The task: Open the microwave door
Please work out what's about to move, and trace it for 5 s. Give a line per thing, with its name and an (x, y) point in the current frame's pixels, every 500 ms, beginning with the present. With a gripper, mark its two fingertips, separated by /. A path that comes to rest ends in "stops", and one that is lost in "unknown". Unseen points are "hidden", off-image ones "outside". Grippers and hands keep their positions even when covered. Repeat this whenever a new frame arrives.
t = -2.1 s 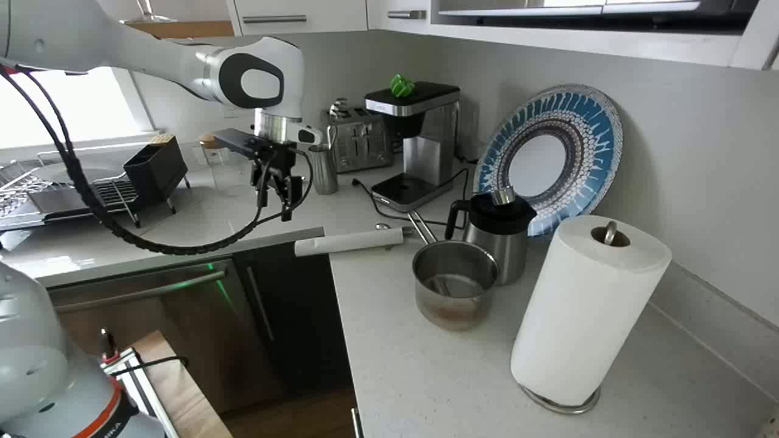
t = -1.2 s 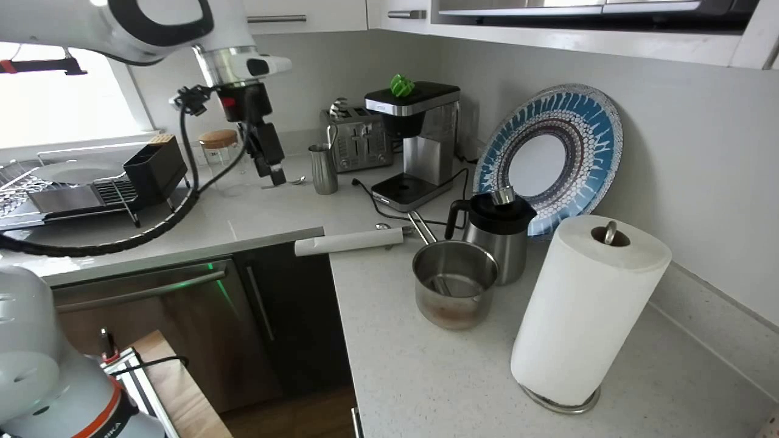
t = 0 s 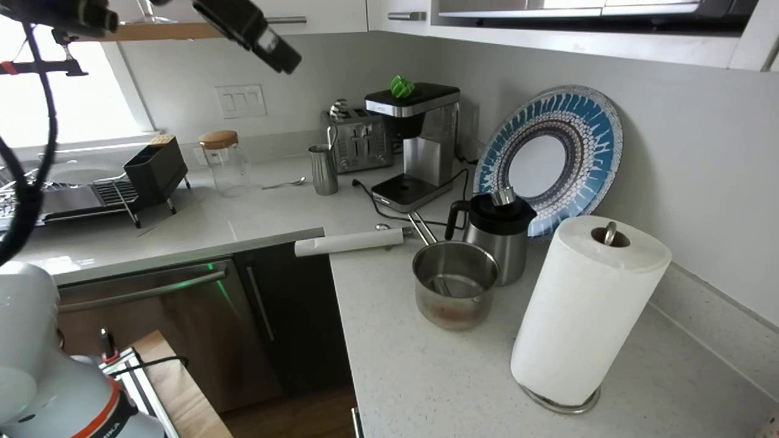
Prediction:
gripper: (301, 62)/(289, 65) (300, 2)/(291, 7) outside outside outside outside outside outside outside outside outside

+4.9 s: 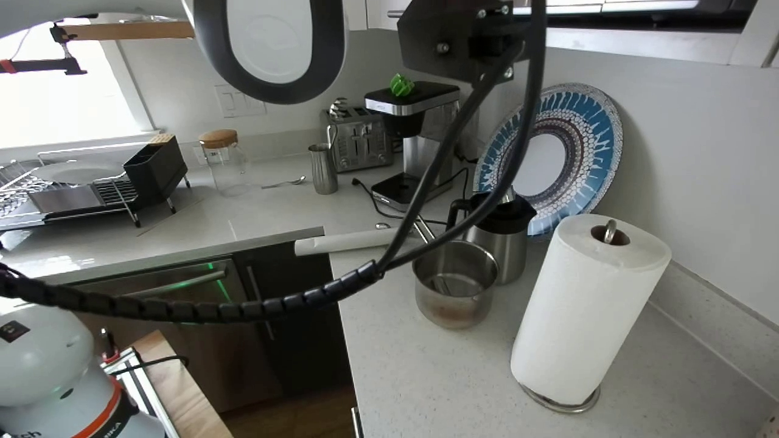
gripper: outside outside outside outside outside outside outside outside outside (773, 6)/(771, 7) outside

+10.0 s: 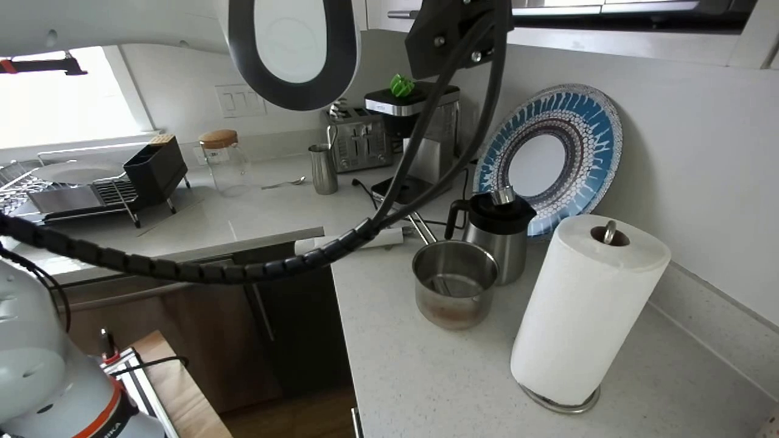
gripper: outside outside outside outside outside outside outside outside outside/(489, 7) outside outside

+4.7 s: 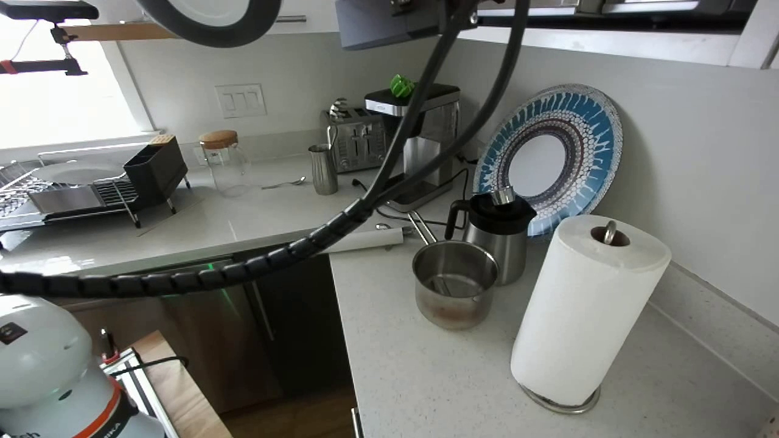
gripper: outside outside/(518, 1) outside/(474, 5) outside/(429, 6) outside outside/(541, 16) outside/(520, 14) outside/(471, 9) (470, 3)/(393, 10) outside outside

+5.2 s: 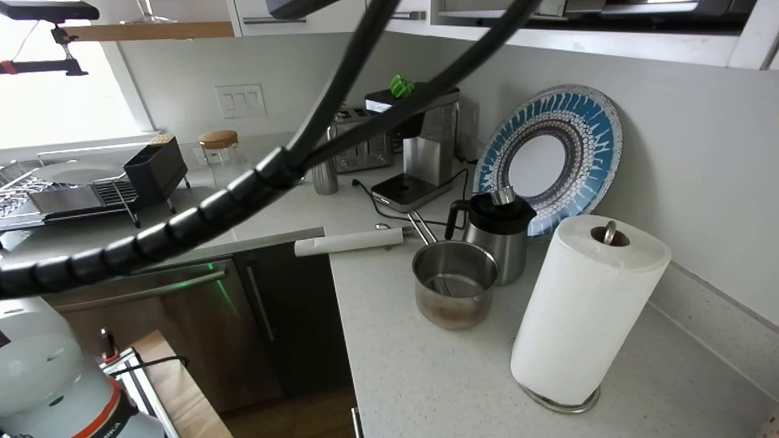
microwave door: (503, 8) (503, 8) (503, 8) (485, 8) (457, 9) (423, 9) (407, 10) (407, 10) (400, 10) (376, 11) (360, 11)

